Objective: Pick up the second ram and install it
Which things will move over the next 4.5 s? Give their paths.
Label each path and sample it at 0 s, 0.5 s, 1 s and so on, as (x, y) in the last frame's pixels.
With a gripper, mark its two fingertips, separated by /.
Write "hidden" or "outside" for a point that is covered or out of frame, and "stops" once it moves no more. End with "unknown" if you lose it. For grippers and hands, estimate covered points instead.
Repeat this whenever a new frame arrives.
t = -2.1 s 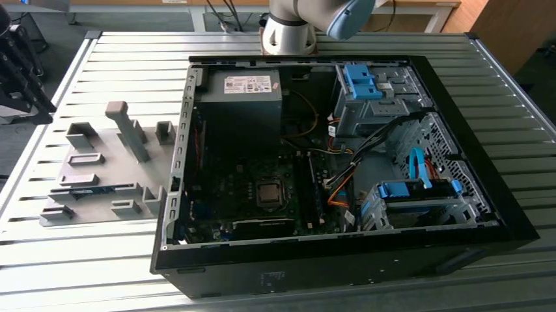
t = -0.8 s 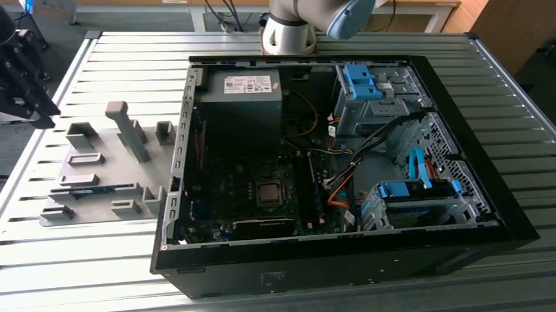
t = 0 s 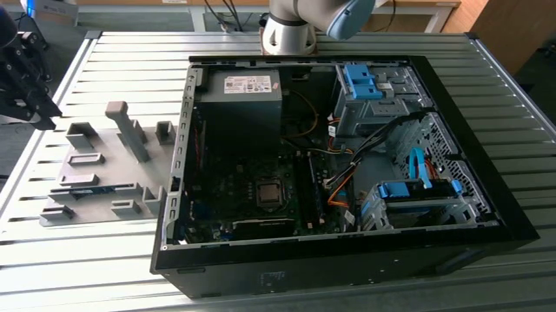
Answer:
gripper: (50, 128)/(45, 140) (50, 128)/(45, 141) (51, 129)/(46, 141) (55, 132)/(49, 145) (59, 137)/(53, 149) (61, 139)/(55, 151) (61, 139)/(55, 152) (61, 140)/(56, 152) (63, 142)/(57, 154) (66, 146)/(61, 158)

